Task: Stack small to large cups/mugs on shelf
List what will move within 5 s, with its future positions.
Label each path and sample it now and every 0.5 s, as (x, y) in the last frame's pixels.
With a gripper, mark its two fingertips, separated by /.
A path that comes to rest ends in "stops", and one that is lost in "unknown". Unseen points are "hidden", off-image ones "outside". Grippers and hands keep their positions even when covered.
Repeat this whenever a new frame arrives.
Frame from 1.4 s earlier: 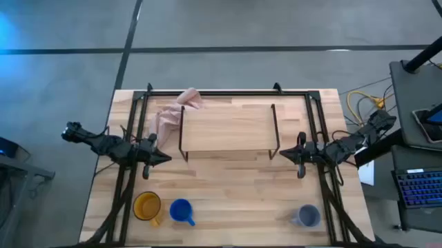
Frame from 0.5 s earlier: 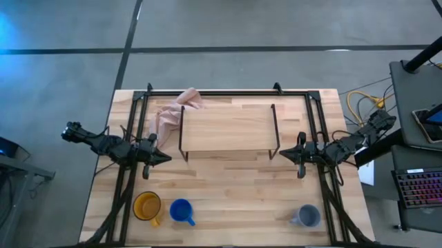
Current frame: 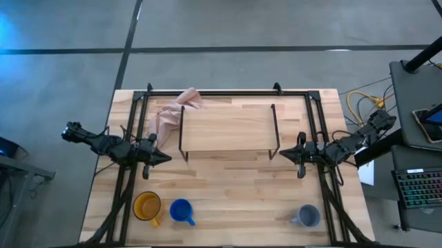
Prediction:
robot's left gripper: (171, 159)/(171, 159) (171, 159)/(171, 159) (172, 154)/(172, 154) (158, 130)/(158, 130) (145, 119)/(145, 119) (141, 118)/(141, 118) (141, 118)/(141, 118) (152, 123)/(152, 123) (160, 145)/(160, 145) (164, 152)/(164, 152) (152, 164)/(152, 164)
robot's right gripper: (279, 152)/(279, 152) (279, 152)/(279, 152) (288, 141)/(288, 141) (307, 118)/(307, 118) stops

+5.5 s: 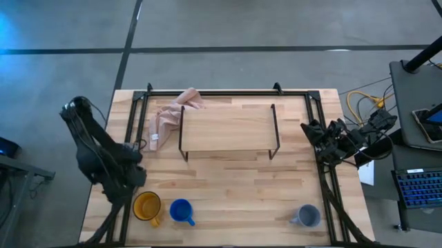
yellow mug: (148, 207) (148, 207) (148, 207) (148, 207) (148, 207) (147, 207) (145, 195) (171, 165) (191, 135) (197, 129) (199, 130)
robot's left gripper: (140, 184)/(140, 184) (144, 182)/(143, 184) (147, 186)/(146, 194) (150, 189)/(149, 197) (149, 189)/(148, 196) (149, 193)/(149, 194) (147, 183)/(147, 183) (173, 147)/(173, 147) (194, 116)/(194, 116) (200, 113)/(200, 113) (203, 116)/(203, 116)
robot's right gripper: (301, 124)/(301, 124) (301, 124)/(301, 124) (301, 125)/(301, 125) (301, 125)/(301, 125) (301, 125)/(301, 125) (301, 125)/(301, 125) (301, 125)/(301, 125) (293, 132)/(293, 132) (289, 135)/(289, 135) stops

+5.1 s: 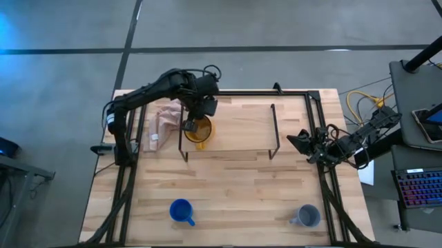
yellow mug: (199, 130) (199, 126) (201, 122) stops
robot's left gripper: (203, 116)/(203, 116) (203, 109)/(202, 113) (207, 102)/(206, 108) (204, 97)/(204, 104) (190, 130)/(189, 135) (188, 161)/(188, 165) (194, 158)/(194, 162) (191, 159)/(191, 163) (181, 160)/(180, 164) (176, 161)/(176, 165) (175, 163)/(174, 167)
robot's right gripper: (287, 137)/(287, 137) (287, 137)/(287, 137) (287, 137)/(287, 137) (287, 137)/(287, 136) (293, 135)/(292, 135) (293, 128)/(293, 128) (301, 120)/(301, 120) (282, 141)/(282, 140) (298, 191)/(298, 191) (325, 208)/(326, 208) (322, 213)/(329, 211)

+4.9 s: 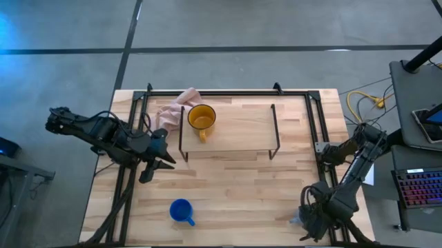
grey-blue mug: (307, 216) (307, 216) (307, 216) (306, 214) (296, 202) (276, 179) (249, 144) (235, 127) (241, 125) stops
robot's left gripper: (176, 163)/(174, 167) (176, 163)/(175, 167) (176, 163)/(175, 167) (177, 161)/(176, 165) (179, 157)/(179, 161) (180, 156)/(180, 160) stops
robot's right gripper: (324, 212)/(330, 211) (313, 208)/(320, 207) (311, 210)/(317, 208) (313, 210)/(315, 209) (307, 200)/(307, 199) (282, 170)/(282, 170) (254, 134)/(254, 134) (241, 120)/(241, 119) (246, 118)/(246, 117) stops

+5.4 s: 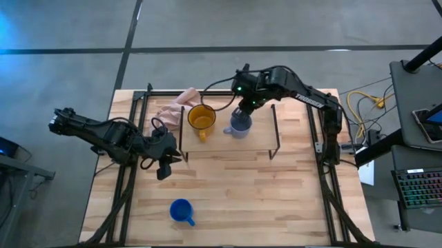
robot's left gripper: (181, 155)/(182, 159) (181, 155)/(182, 159) (187, 154)/(187, 158) (203, 140)/(203, 144) (221, 132)/(221, 133) (226, 126)/(226, 126) (225, 121)/(225, 121) (223, 122)/(223, 122) (225, 124)/(225, 124) stops
robot's right gripper: (243, 107)/(245, 105) (249, 113)/(249, 113) (248, 142)/(248, 142) (256, 140)/(256, 140) (272, 138)/(272, 138) (269, 136)/(269, 136) (262, 134)/(262, 134) (260, 128)/(260, 128) (259, 126)/(259, 126) stops

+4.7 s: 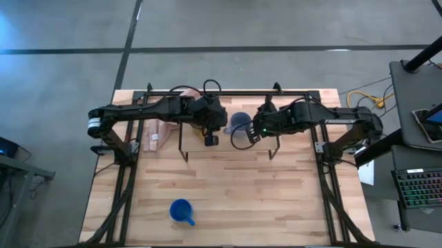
robot's right gripper: (258, 128)/(258, 128) (257, 126)/(257, 126) (253, 125)/(253, 125) (254, 127)/(254, 127) (251, 125)/(251, 125) (248, 117)/(248, 117) (254, 116)/(254, 116) (249, 123)/(249, 123) (249, 119)/(249, 119) (247, 114)/(247, 114) (252, 115)/(252, 115)

